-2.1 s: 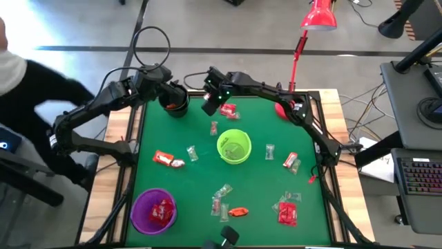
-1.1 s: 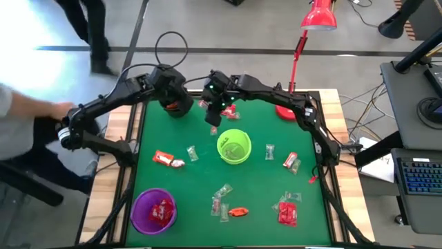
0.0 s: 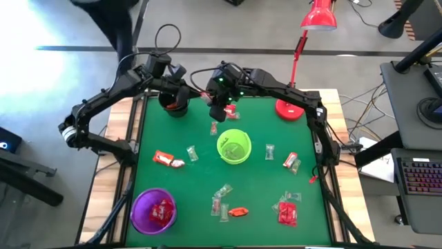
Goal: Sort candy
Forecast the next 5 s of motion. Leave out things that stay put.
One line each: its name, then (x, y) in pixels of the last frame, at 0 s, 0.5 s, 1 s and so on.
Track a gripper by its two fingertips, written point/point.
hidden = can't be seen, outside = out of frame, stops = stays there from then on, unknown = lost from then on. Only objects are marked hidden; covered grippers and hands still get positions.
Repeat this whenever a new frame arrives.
robot's left gripper: (199, 93)/(201, 95) (205, 96)/(206, 98) (207, 94)/(207, 95) (207, 94)/(207, 95) (198, 92)/(198, 92) (178, 94)/(178, 94) (171, 92)/(171, 93) (169, 91)/(173, 95) (181, 109)/(184, 113) (182, 123)/(187, 126) (184, 128)/(190, 129)
robot's right gripper: (210, 104)/(210, 104) (209, 104)/(209, 103) (209, 103)/(210, 103) (209, 105)/(210, 102) (216, 100)/(220, 93) (233, 108)/(237, 101) (237, 110)/(241, 103) (238, 111)/(242, 104) (238, 111)/(241, 105) (241, 111)/(244, 104) (242, 110)/(244, 103)

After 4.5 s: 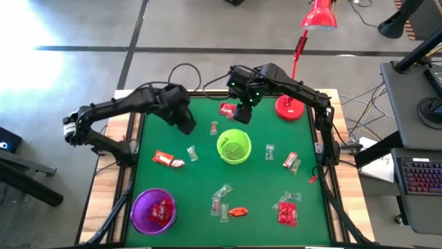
green candy in clear wrapper: (192, 153) (192, 153) (192, 153) (192, 153) (190, 154) (188, 155) (186, 155) (187, 150) (198, 139) (216, 134) (223, 140)
robot's left gripper: (182, 123)/(187, 126) (184, 128)/(190, 129) (187, 144)/(194, 145) (189, 150)/(195, 150) (189, 153)/(195, 153) (186, 154)/(190, 154) (185, 154)/(185, 154) (187, 150)/(187, 150) (201, 136)/(201, 136) (216, 137)/(216, 137) (224, 140)/(224, 140)
robot's right gripper: (241, 111)/(244, 104) (242, 110)/(244, 103) (242, 110)/(244, 103) (244, 109)/(246, 101) (246, 108)/(249, 101) (247, 108)/(249, 101) (247, 108)/(249, 101) (247, 108)/(249, 101) (246, 108)/(250, 101) (246, 106)/(252, 101) (251, 97)/(258, 93)

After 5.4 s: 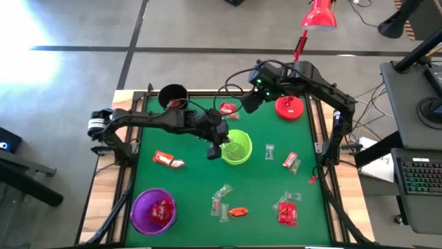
robot's left gripper: (230, 141)/(230, 141) (223, 137)/(223, 141) (208, 127)/(208, 132) (203, 127)/(203, 132) (199, 129)/(200, 134) (194, 131)/(194, 136) (188, 128)/(188, 133) stops
robot's right gripper: (251, 98)/(257, 94) (251, 97)/(258, 93) (246, 123)/(252, 117) (250, 151)/(254, 144) (255, 159)/(260, 153) (266, 166)/(270, 159) (287, 180)/(293, 171) (295, 193)/(299, 183) (293, 197)/(296, 189) stops

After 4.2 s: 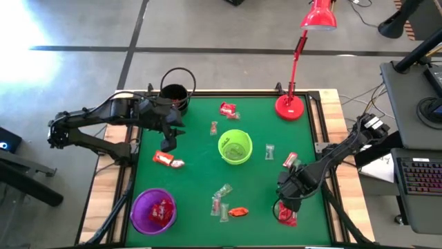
robot's left gripper: (185, 127)/(186, 132) (185, 127)/(186, 132) (185, 127)/(186, 132) (185, 127)/(186, 132) (185, 127)/(186, 132) (185, 129)/(186, 134) (181, 136)/(182, 140) (181, 135)/(182, 140) (184, 134)/(184, 139) stops
robot's right gripper: (294, 198)/(298, 190) (294, 200)/(298, 192) (294, 199)/(298, 191) (295, 197)/(297, 194) (292, 198)/(292, 198) (268, 183)/(268, 183) (247, 148)/(247, 148) (237, 134)/(237, 134) (232, 151)/(234, 149) (225, 148)/(229, 143) (237, 168)/(239, 162)

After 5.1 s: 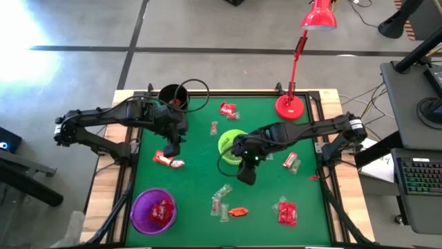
orange wrapped candy: (238, 212) (238, 212) (238, 212) hidden hidden hidden (238, 212) (238, 212) (234, 205) (229, 189) (223, 168)
robot's left gripper: (186, 136)/(186, 141) (186, 136)/(186, 141) (185, 139)/(186, 143) (184, 139)/(185, 144) (184, 139)/(185, 144) (184, 139)/(185, 144) (184, 139)/(185, 144) (184, 139)/(185, 144) (184, 140)/(185, 145) (189, 144)/(189, 149) (203, 142)/(202, 147)
robot's right gripper: (239, 173)/(240, 167) (244, 189)/(245, 182) (242, 201)/(241, 191) (245, 211)/(244, 201) (242, 217)/(240, 207) (243, 216)/(241, 207) (244, 214)/(243, 205) (243, 211)/(243, 210) (242, 210)/(242, 210) (232, 181)/(232, 181) (223, 151)/(224, 151)

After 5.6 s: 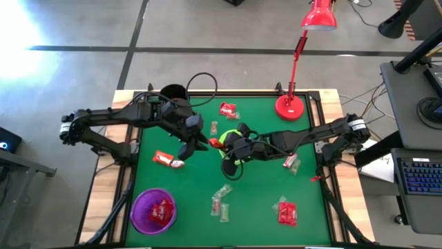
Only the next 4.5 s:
orange wrapped candy: (217, 144) (215, 143) (214, 143) (214, 143) (214, 143) (213, 144) (212, 146) (211, 147) (206, 145) (194, 139)
robot's left gripper: (209, 143)/(208, 149) (211, 140)/(211, 146) (215, 144)/(214, 149) (217, 143)/(216, 146) (217, 144)/(217, 145) (216, 146)/(216, 147) (215, 148)/(215, 149) (214, 149)/(214, 150) (212, 149)/(212, 150) (198, 143)/(198, 143)

